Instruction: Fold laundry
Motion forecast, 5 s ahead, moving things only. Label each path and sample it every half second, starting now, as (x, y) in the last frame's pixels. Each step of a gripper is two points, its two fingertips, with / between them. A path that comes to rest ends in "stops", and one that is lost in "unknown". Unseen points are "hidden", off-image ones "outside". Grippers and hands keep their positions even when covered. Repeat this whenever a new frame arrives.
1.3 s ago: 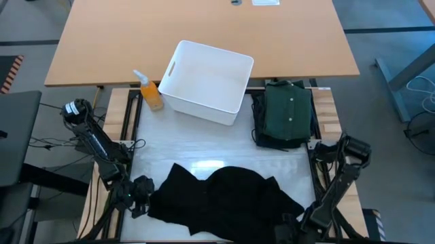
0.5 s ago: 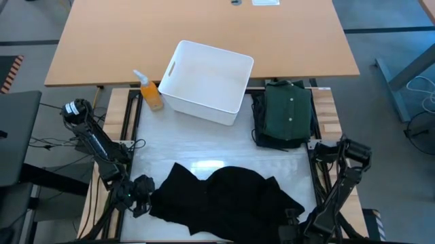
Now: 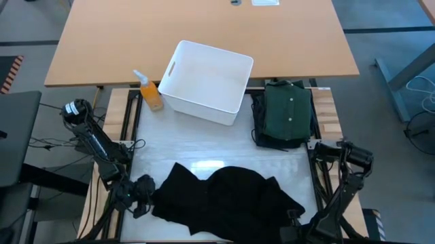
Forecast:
black shirt: (227, 205) (218, 176) (208, 147) (201, 128) (203, 170) (205, 179) stops
left gripper: (155, 199)/(154, 201) (137, 161)/(137, 164) (120, 124)/(119, 127) (113, 108)/(112, 110) (148, 189)/(146, 192) (143, 210)/(141, 212) (143, 211)/(141, 213) stops
right gripper: (275, 230)/(275, 233) (279, 182)/(279, 185) (283, 134)/(283, 137) (284, 109)/(284, 112) (266, 211)/(267, 214) (266, 219)/(266, 222) (268, 209)/(269, 213) (258, 191)/(261, 197) (267, 194)/(268, 201) (279, 202)/(279, 211) (279, 202)/(278, 209)

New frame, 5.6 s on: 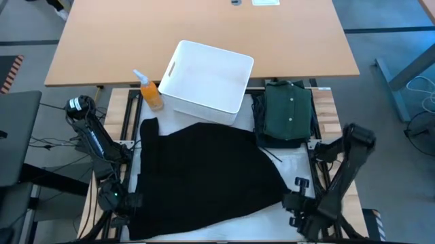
black shirt: (203, 178) (207, 187) (203, 186) (202, 183) (204, 184) (204, 184) (204, 184) (203, 184) (203, 184) (202, 184) (195, 182)
left gripper: (140, 215)/(138, 217) (138, 218)/(135, 220) (128, 197)/(126, 199) (131, 195)/(129, 197) (132, 196)/(130, 198) (134, 198)/(129, 202) (134, 198)/(129, 203) (134, 198)/(128, 203) (133, 199)/(129, 202) (129, 200)/(127, 203) (113, 188)/(110, 190)
right gripper: (281, 199)/(281, 201) (298, 180)/(298, 183) (284, 195)/(285, 198) (279, 195)/(280, 198) (283, 202)/(285, 206) (284, 205)/(287, 211) (283, 203)/(285, 210) (281, 200)/(283, 208) (281, 201)/(282, 206) (282, 195)/(283, 198) (281, 182)/(282, 184)

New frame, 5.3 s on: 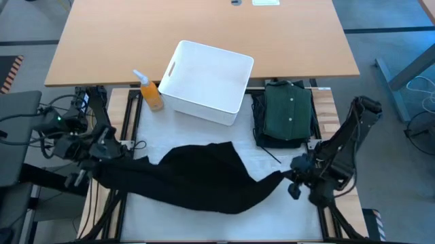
black shirt: (191, 178) (182, 174) (180, 175) (181, 176) (181, 177) (186, 174) (197, 166) (209, 158) (224, 140) (240, 118) (237, 122)
left gripper: (99, 170)/(96, 172) (98, 171)/(95, 174) (101, 175)/(98, 177) (106, 177)/(103, 179) (109, 178)/(106, 180) (112, 174)/(109, 176) (117, 162)/(115, 165) (122, 150)/(121, 153) (124, 126)/(123, 129) (125, 99)/(124, 102) (125, 106)/(124, 108)
right gripper: (281, 174)/(282, 176) (247, 157)/(247, 160) (253, 154)/(254, 162) (251, 164)/(251, 173) (246, 175)/(246, 180) (253, 169)/(254, 172) (276, 147)/(277, 150) (299, 125)/(300, 128) (321, 101)/(321, 104) (339, 81)/(338, 83) (333, 95)/(332, 98)

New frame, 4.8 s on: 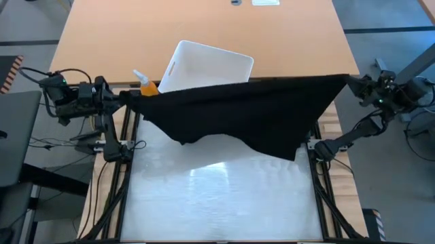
black shirt: (243, 113) (223, 141) (218, 182) (221, 190) (221, 191) (218, 193) (216, 194) (216, 193) (216, 193) (214, 184) (212, 169)
left gripper: (125, 97)/(124, 100) (126, 124)/(124, 126) (139, 200)/(137, 202) (135, 210)/(132, 212) (133, 209)/(130, 211) (135, 206)/(128, 212) (153, 178)/(150, 185) (176, 165)/(175, 171) (198, 166)/(197, 170) (210, 155)/(209, 158) (207, 136)/(206, 139)
right gripper: (347, 78)/(345, 81) (305, 131)/(306, 133) (301, 193)/(303, 195) (311, 214)/(313, 216) (309, 213)/(312, 216) (303, 212)/(309, 218) (285, 191)/(292, 199) (267, 181)/(271, 188) (251, 182)/(253, 187) (242, 178)/(243, 182) (237, 172)/(239, 177)

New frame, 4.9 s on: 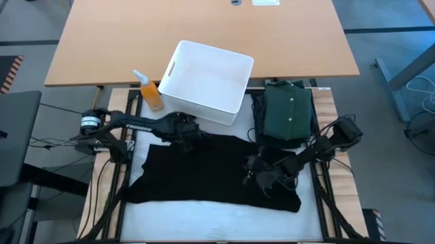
black shirt: (212, 169) (212, 169) (217, 169) (233, 176) (230, 174) (228, 174) (224, 174) (220, 174) stops
left gripper: (210, 136)/(209, 139) (200, 135)/(198, 138) (193, 134)/(192, 137) (197, 134)/(195, 137) (196, 132)/(195, 134) (195, 130)/(194, 133) (193, 129)/(191, 132) (190, 128)/(189, 131) (185, 129)/(184, 134) (177, 125)/(178, 132) (179, 122)/(180, 128)
right gripper: (241, 172)/(243, 176) (226, 173)/(228, 182) (226, 186)/(228, 190) (239, 199)/(240, 204) (215, 196)/(217, 203) (192, 203)/(194, 208) (203, 209)/(205, 214) (223, 197)/(224, 205) (239, 199)/(240, 207) stops

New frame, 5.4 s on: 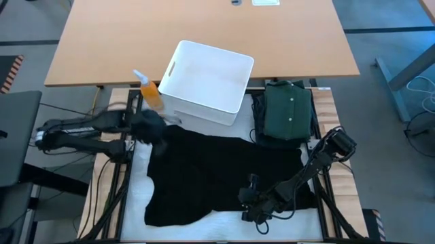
black shirt: (220, 176) (220, 176) (220, 173) (212, 169) (210, 168) (209, 168) (209, 168) (209, 168) (205, 167) (201, 165) (196, 164)
left gripper: (181, 119)/(181, 124) (188, 165)/(187, 169) (189, 173)/(187, 177) (183, 171)/(180, 176) (186, 168)/(184, 174) (200, 175)/(198, 180) (225, 184)/(222, 190) (223, 195)/(220, 197) (221, 193)/(218, 195) (218, 191)/(216, 193) (216, 189)/(214, 191)
right gripper: (237, 197)/(239, 205) (237, 199)/(238, 204) (240, 201)/(242, 204) (244, 201)/(245, 204) (261, 198)/(263, 204) (281, 194)/(283, 202) (281, 203)/(283, 210) (279, 208)/(282, 213) (277, 202)/(279, 206) (274, 196)/(277, 200) (272, 190)/(274, 193)

